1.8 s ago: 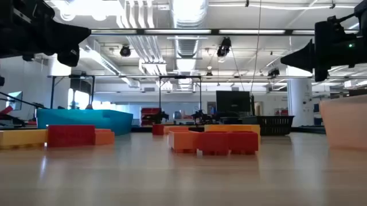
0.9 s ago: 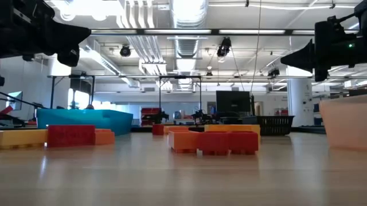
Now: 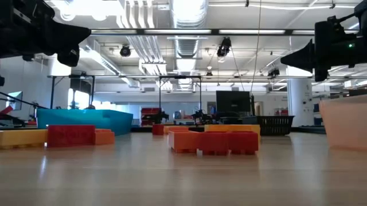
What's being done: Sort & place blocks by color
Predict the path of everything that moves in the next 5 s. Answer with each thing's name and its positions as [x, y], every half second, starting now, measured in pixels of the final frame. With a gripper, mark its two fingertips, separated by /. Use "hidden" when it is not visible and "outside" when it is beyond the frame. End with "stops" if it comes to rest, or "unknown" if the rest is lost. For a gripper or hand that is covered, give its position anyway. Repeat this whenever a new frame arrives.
robot's left gripper: [89, 36]/[89, 36] [89, 36]/[89, 36] [89, 30]/[89, 30] [87, 16]/[87, 16] [86, 1]/[86, 1] [91, 9]/[91, 9] outside [89, 0]/[89, 0] stops
robot's right gripper: [281, 69]/[281, 69] [281, 69]/[281, 69] [281, 69]/[281, 69] [281, 67]/[282, 68] [277, 35]/[277, 36] [258, 27]/[258, 27] [235, 22]/[235, 23] [211, 34]/[213, 37] [211, 93]/[210, 93] [212, 132]/[209, 130] [212, 134]/[209, 133]

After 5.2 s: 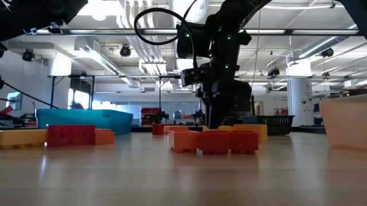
yellow block: [218, 131] [213, 106] [311, 36] hidden hidden hidden hidden hidden hidden hidden hidden
robot's left gripper: [91, 2]/[91, 2] [91, 2]/[91, 2] [91, 2]/[91, 2] [92, 4]/[92, 4] [92, 4]/[92, 4] [92, 4]/[92, 4] [98, 10]/[98, 10] [107, 2]/[107, 2] [146, 18]/[146, 18] [152, 68]/[152, 68] [152, 103]/[151, 103]
robot's right gripper: [211, 135]/[209, 134] [203, 99]/[202, 99] [292, 37]/[293, 41] outside [262, 54]/[272, 59] [231, 78]/[238, 80] [217, 94]/[217, 92] [202, 65]/[203, 63] [222, 26]/[223, 27] [232, 23]/[233, 25] [233, 27]/[233, 29]

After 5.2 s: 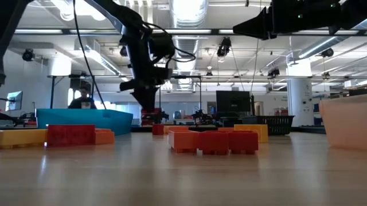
small red block: [158, 129] [158, 129] [158, 129] [158, 129] [156, 109] [151, 81] hidden hidden hidden hidden hidden
robot's left gripper: [151, 112]/[148, 113] [160, 120]/[154, 123] [161, 125]/[155, 129] [160, 126]/[158, 128] [163, 104]/[162, 106] [123, 76]/[123, 78] [89, 98]/[90, 100] [84, 106]/[87, 109] [97, 93]/[101, 95] [121, 62]/[123, 62] [125, 50]/[124, 46]
robot's right gripper: [233, 28]/[233, 29] [233, 28]/[233, 29] [233, 28]/[233, 30] [233, 28]/[233, 29] [233, 28]/[233, 29] [233, 28]/[233, 30] [233, 27]/[233, 29] [232, 27]/[233, 29] [233, 27]/[233, 30] [228, 28]/[229, 33] [210, 49]/[212, 51]

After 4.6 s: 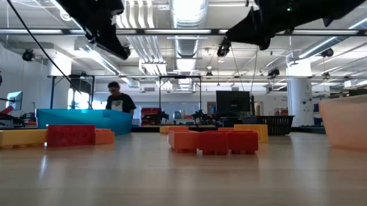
long yellow block: [21, 139] [21, 139] [21, 139] [21, 139] [21, 138] [21, 138] [21, 137] [22, 135] [22, 133] [49, 101] [100, 40]
robot's left gripper: [126, 56]/[128, 55] [121, 48]/[119, 42] [39, 86]/[39, 79] [10, 107]/[10, 104] [7, 124]/[8, 125] [17, 129]/[19, 133] [22, 132]/[26, 138] [21, 139]/[25, 145] [22, 140]/[24, 143] [47, 105]/[49, 105] [110, 44]/[110, 39]
robot's right gripper: [224, 35]/[226, 39] [209, 53]/[211, 54] [197, 62]/[198, 62] [194, 59]/[195, 59] [194, 59]/[195, 59] [194, 59]/[195, 59] [194, 58]/[195, 58] [194, 58]/[195, 58] [194, 59]/[195, 59] [192, 57]/[193, 58] [183, 45]/[183, 48]

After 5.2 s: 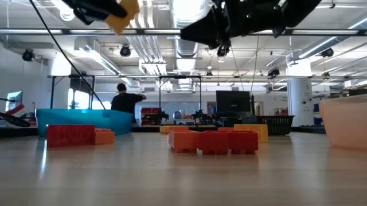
long yellow block: [122, 14] [141, 9] [143, 6] [144, 4] [145, 6] [147, 11] [160, 39] [186, 74] [209, 83] [232, 93] [246, 100]
robot's left gripper: [129, 18]/[128, 12] [146, 8]/[147, 3] outside outside [149, 2]/outside [149, 4]/outside [144, 33]/[144, 24] [135, 53]/[139, 46] stops
robot's right gripper: [181, 30]/[180, 33] [189, 3]/[187, 8] outside/[172, 1] outside outside outside [148, 20]/[146, 26] [178, 79]/[179, 79] [216, 87]/[220, 85] [234, 98]/[238, 98] [234, 98]/[239, 98]

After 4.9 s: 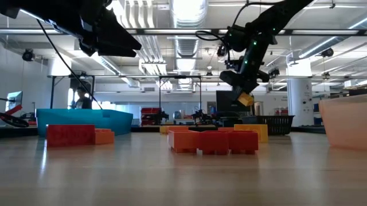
long yellow block: [245, 99] [249, 102] [260, 110] [262, 110] [264, 111] [266, 95] [286, 70] [330, 65] [357, 62] hidden hidden
robot's right gripper: [234, 98]/[238, 97] [239, 102]/[244, 101] [248, 110]/[254, 108] [250, 110]/[255, 108] [253, 111]/[258, 109] [252, 105]/[256, 103] [287, 61]/[290, 67] outside outside [299, 62]/[303, 72] [244, 63]/[249, 70]

